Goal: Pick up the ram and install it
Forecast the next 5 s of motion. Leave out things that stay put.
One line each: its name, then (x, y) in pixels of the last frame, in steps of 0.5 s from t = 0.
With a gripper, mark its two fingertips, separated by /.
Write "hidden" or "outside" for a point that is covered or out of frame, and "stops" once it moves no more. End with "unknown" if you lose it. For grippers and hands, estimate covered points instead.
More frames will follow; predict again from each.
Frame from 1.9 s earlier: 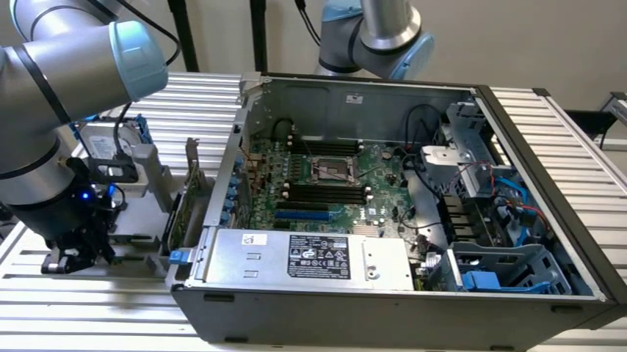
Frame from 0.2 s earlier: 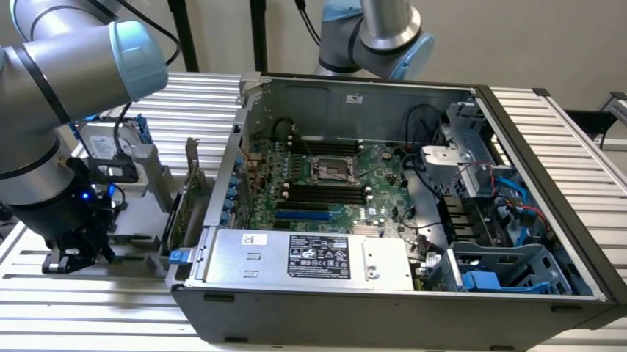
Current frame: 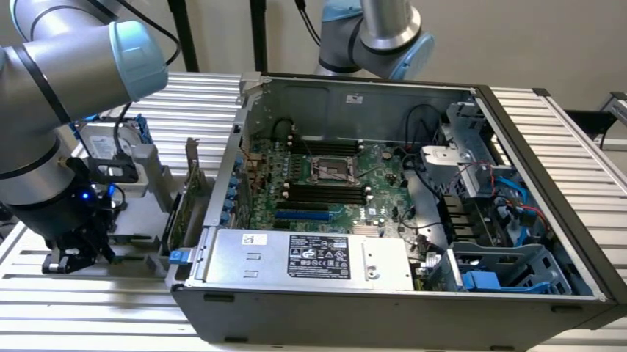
green RAM stick: (101, 258) (97, 255) (90, 248) (85, 241) (84, 233) (87, 223) (91, 212) (97, 201) (108, 188) (121, 179) (136, 172)
gripper: (104, 258)/(103, 260) (103, 256)/(102, 258) (98, 249)/(97, 251) (94, 240)/(93, 242) (93, 231)/(92, 233) (96, 221)/(95, 223) (99, 210)/(98, 212) (105, 198)/(104, 201) (115, 185)/(114, 187) (128, 173)/(127, 175) (147, 168)/(146, 170)

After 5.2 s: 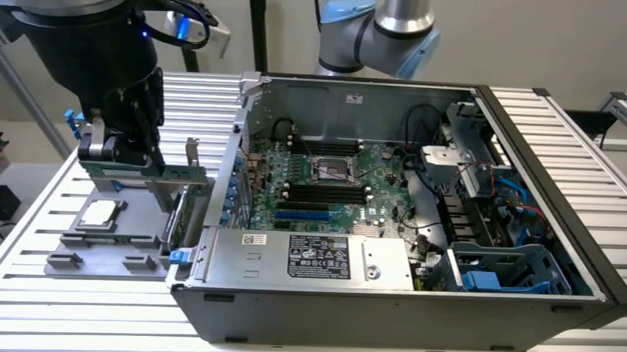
green RAM stick: (144, 171) (164, 169) (185, 167) (205, 165) (223, 164) (241, 163) (260, 161) (278, 160) (292, 156) (302, 151) (313, 146)
gripper: (155, 167)/(155, 169) (176, 164)/(176, 166) (197, 162)/(197, 164) (218, 160)/(217, 163) (238, 159)/(237, 161) (258, 157)/(257, 159) (275, 156)/(275, 158) (290, 156)/(290, 158) (306, 154)/(306, 156) (318, 149)/(318, 151) (325, 143)/(325, 145)

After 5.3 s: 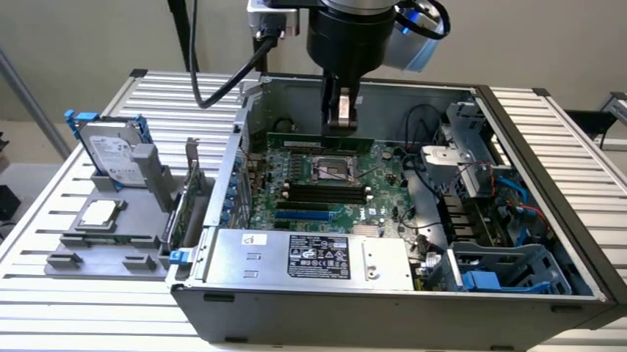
green RAM stick: (319, 143) (326, 136) (330, 131) (334, 128) (334, 129) (334, 130) (333, 130) (333, 132) (332, 137) (332, 140) (331, 142)
gripper: (329, 139)/(329, 141) (334, 133)/(334, 135) (339, 127)/(340, 128) (341, 125)/(342, 127) (341, 125)/(342, 127) (341, 125)/(342, 127) (341, 126)/(342, 127) (340, 130)/(341, 131) (340, 134)/(340, 136) (339, 138)/(339, 140) (338, 140)/(338, 141)

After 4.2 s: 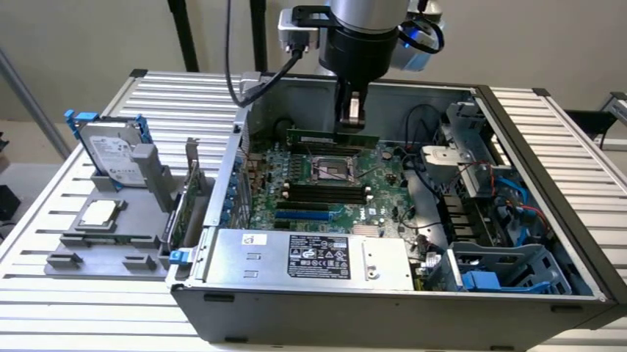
green RAM stick: (332, 139) (331, 141) (331, 142) (331, 143) (330, 147) (330, 152) (330, 157) (329, 162) (329, 168) (328, 173) (329, 177)
gripper: (340, 136)/(340, 138) (339, 139)/(339, 141) (338, 139)/(338, 141) (338, 140)/(338, 142) (337, 144)/(337, 145) (337, 149)/(337, 150) (336, 156)/(336, 157) (336, 163)/(336, 164) (335, 167)/(335, 169) (335, 171)/(335, 173) (336, 175)/(336, 176)

